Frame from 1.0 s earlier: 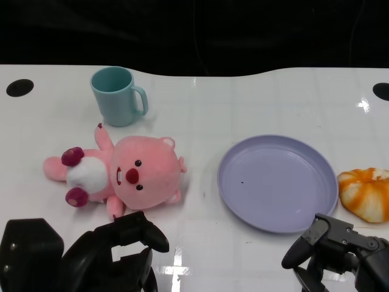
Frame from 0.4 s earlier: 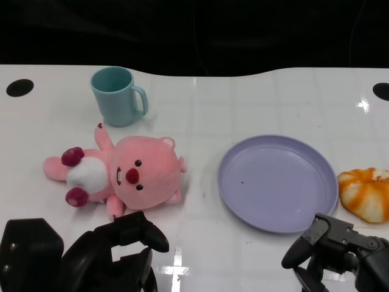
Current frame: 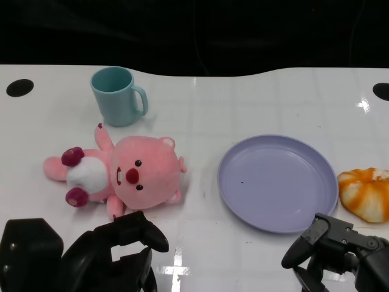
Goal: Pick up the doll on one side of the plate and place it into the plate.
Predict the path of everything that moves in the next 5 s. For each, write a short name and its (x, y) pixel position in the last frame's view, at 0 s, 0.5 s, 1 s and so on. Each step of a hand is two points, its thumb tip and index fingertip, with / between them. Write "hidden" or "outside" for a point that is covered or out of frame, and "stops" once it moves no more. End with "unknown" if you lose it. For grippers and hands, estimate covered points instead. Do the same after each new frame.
pink plush doll: (120, 173) (120, 173) (120, 173) (120, 173) (120, 173) (120, 173) (120, 172) (120, 168) (123, 169) (128, 173) (146, 158)
left robot hand: (150, 249)/(167, 250) (148, 243)/(167, 238) (150, 226)/(162, 184) (124, 206)/(136, 139) (102, 196)/(121, 122) (98, 195)/(113, 128) (101, 195)/(113, 139) (103, 193)/(112, 149) (106, 193)/(115, 153) (112, 193)/(118, 155) (131, 177)/(138, 139)
right robot hand: (295, 268)/(284, 265) (291, 270)/(278, 268) (290, 269)/(278, 268) (290, 269)/(278, 267) (291, 269)/(279, 267) (291, 269)/(279, 267) (291, 271)/(278, 269) (291, 274)/(278, 271) (291, 275)/(279, 272) (290, 272)/(278, 269) (290, 270)/(278, 268)

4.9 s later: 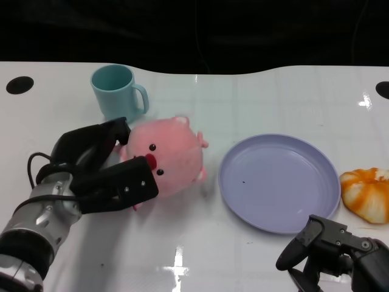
pink plush doll: (136, 160) (188, 150) (252, 147) (266, 162) (278, 174) stops
left robot hand: (120, 179)/(128, 141) (172, 169)/(180, 128) (235, 164)/(241, 123) (248, 170)/(259, 126) (258, 175)/(273, 124) (258, 176)/(273, 109) (249, 179)/(261, 101) (224, 189)/(234, 122) (190, 211)/(206, 181) (161, 238)/(178, 237) (161, 263)/(166, 263)
right robot hand: (290, 270)/(278, 268) (289, 271)/(277, 268) (282, 276)/(270, 274) (281, 276)/(269, 274) (281, 276)/(269, 273) (285, 275)/(273, 272) (287, 274)/(275, 272) (286, 275)/(274, 273) (285, 275)/(273, 273) (286, 276)/(274, 274) (289, 279)/(277, 277)

